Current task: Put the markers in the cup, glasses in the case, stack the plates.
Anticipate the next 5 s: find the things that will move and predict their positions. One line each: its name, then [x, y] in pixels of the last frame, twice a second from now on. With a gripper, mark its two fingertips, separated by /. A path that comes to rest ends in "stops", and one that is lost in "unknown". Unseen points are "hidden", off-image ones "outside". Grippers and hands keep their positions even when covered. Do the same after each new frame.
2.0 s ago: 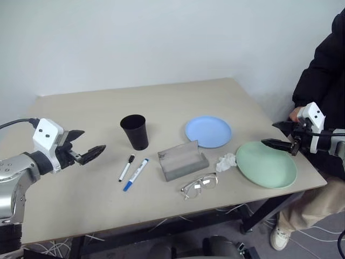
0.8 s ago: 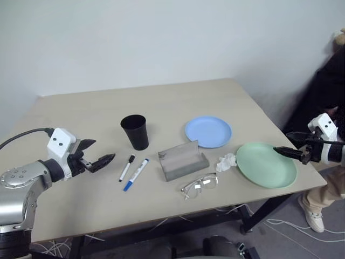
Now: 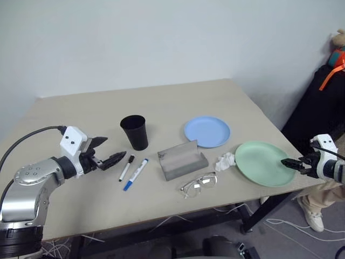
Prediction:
green plate: [266, 165] [266, 165] [265, 160] [250, 117] [224, 117] [206, 124] [204, 130] [201, 130] [201, 130] [205, 130] [205, 130]
crumpled white tissue: [226, 162] [226, 162] [226, 162] [224, 161] [225, 161] [224, 161] [223, 161] [219, 160] [219, 160] [223, 163] [223, 141]
blue-capped marker: [136, 175] [136, 175] [136, 175] [133, 176] [134, 177] [133, 177] [132, 178] [129, 178] [129, 178] [133, 176] [132, 177]
black-capped marker: [127, 168] [127, 168] [127, 168] [124, 169] [124, 170] [123, 170] [122, 171] [120, 172] [120, 172] [123, 170] [123, 170]
right gripper: [280, 161]/[286, 165] [281, 161]/[284, 164] [286, 152]/[288, 155] [272, 115]/[273, 119] [243, 112]/[245, 116] [223, 117]/[226, 121] [222, 119]/[225, 125] [232, 150]/[245, 140] [214, 162]/[224, 150] [215, 162]/[219, 157] [215, 139]/[217, 136]

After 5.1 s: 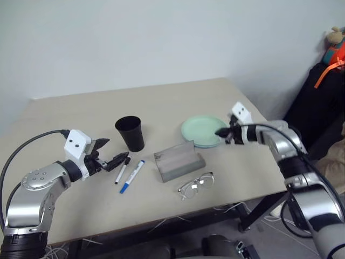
green plate: [204, 130] [205, 130] [207, 130] [207, 130] [209, 130] [210, 131] stops
crumpled white tissue: [223, 135] [215, 127] [212, 132] [208, 135] [210, 135] [212, 135] [212, 135] [212, 135] [213, 135] [213, 135] hidden
clear-framed glasses: [196, 185] [197, 185] [199, 185] [198, 185] [199, 185] [201, 185] [201, 185] [201, 185] [203, 182] [208, 173] [208, 161]
black-capped marker: [122, 170] [123, 170] [125, 170] [125, 170] hidden hidden hidden hidden [129, 167] [130, 167] hidden
left gripper: [129, 152]/[110, 139] [141, 151]/[122, 137] [155, 150]/[137, 135] [177, 158]/[163, 141] [199, 175]/[191, 157] [204, 187]/[199, 168] [204, 189]/[199, 169] [206, 187]/[201, 171] [208, 183]/[205, 174] [209, 174]/[207, 171] [210, 163]/[208, 159]
right gripper: [215, 133]/[217, 131] [213, 124]/[219, 118] [218, 130]/[227, 118] [229, 142]/[235, 125] [239, 145]/[238, 124] [239, 148]/[239, 127] [239, 149]/[239, 128] [238, 149]/[239, 127] [237, 148]/[238, 127] [235, 147]/[237, 125] [233, 146]/[235, 124]

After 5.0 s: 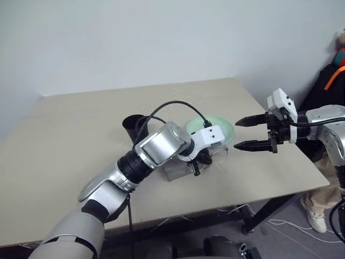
clear-framed glasses: [209, 160] [195, 159] [185, 149] [183, 150] [185, 165] [184, 168] [184, 168] [184, 168] hidden hidden hidden
grey glasses case: [184, 161] [184, 161] [184, 160] [184, 159] [184, 161] [184, 163] [184, 164] [184, 164] [185, 166] [187, 169] [188, 170]
left gripper: [211, 162]/[209, 159] [197, 162]/[195, 158] [188, 152]/[186, 149] [187, 154]/[184, 150] [185, 166]/[183, 162] [191, 158]/[185, 144] [185, 136]/[178, 123] [177, 138]/[173, 131] [181, 150]/[176, 140] [184, 161]/[178, 149] [182, 166]/[175, 153]

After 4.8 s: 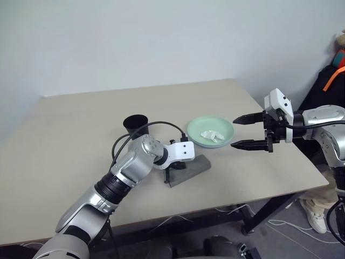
green plate: [211, 131] [211, 131] [211, 131] [211, 131] [209, 131] [208, 131] [205, 128] [205, 130] [213, 131] stops
crumpled white tissue: [213, 135] [213, 135] [213, 135] [212, 135] [211, 135] [210, 135] [206, 133] [207, 134] [214, 136] stops
grey glasses case: [188, 170] [188, 170] [188, 170] [187, 170] [186, 169] [185, 168] [183, 164] [182, 169] [188, 171] stops
blue-capped marker: hidden hidden [138, 174] [139, 175] [143, 176] [146, 176] [148, 151] [147, 99] [140, 89] [143, 108] [141, 127]
left gripper: [186, 167]/[180, 154] [175, 165]/[166, 151] [163, 163]/[152, 148] [156, 166]/[145, 154] [155, 169]/[148, 161] [154, 172]/[150, 169] [154, 148]/[151, 145] [151, 96]/[146, 93] [144, 84]/[139, 82] [144, 92]/[130, 87] [138, 108]/[119, 99]
right gripper: [230, 145]/[232, 122] [229, 144]/[230, 122] [227, 143]/[228, 121] [225, 144]/[226, 121] stops

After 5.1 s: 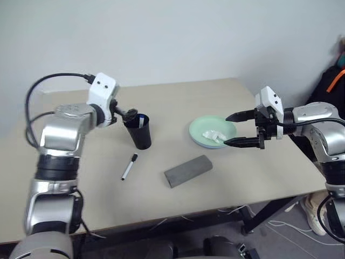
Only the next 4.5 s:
black-capped marker: [129, 167] [129, 167] [128, 168] [127, 167] [125, 152] [131, 127] [129, 99] [134, 110] hidden [136, 134]
left gripper: [137, 111]/[117, 101] [137, 133]/[121, 124] [140, 152]/[129, 146] [137, 161]/[133, 157] [133, 146]/[130, 143] [137, 121]/[134, 118] [132, 90]/[128, 89] [139, 101]/[131, 100] [132, 109]/[111, 102] [113, 113]/[90, 99]

